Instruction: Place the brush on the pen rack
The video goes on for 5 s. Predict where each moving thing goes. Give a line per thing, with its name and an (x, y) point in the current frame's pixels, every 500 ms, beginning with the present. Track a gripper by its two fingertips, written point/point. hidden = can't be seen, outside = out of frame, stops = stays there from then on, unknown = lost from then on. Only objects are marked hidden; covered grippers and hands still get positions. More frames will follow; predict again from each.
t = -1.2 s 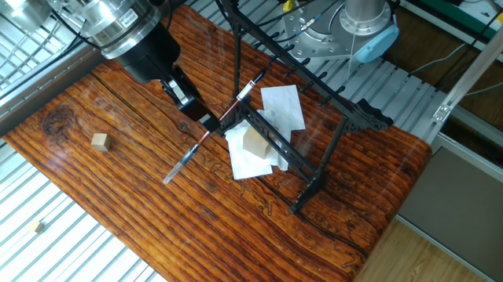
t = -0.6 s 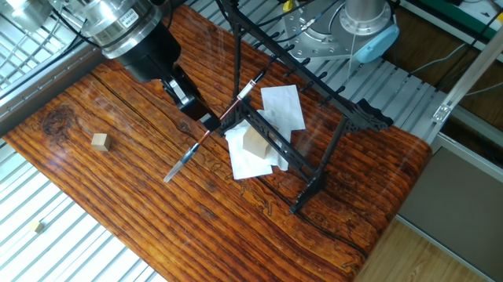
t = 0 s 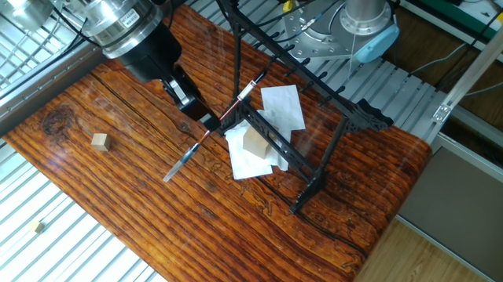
calligraphy brush with clear cap: (211, 129) (212, 129) (211, 128) (207, 129) (202, 132) (200, 141) (226, 184) stops
gripper: (212, 121)/(212, 120) (213, 120)/(213, 120) (211, 120)/(211, 120) (209, 121)/(209, 120) (204, 123)/(202, 120) (202, 130)/(196, 122) (198, 133)/(191, 125) (194, 135)/(188, 128) (186, 142)/(183, 139) (170, 151)/(167, 148) (144, 141)/(144, 141)

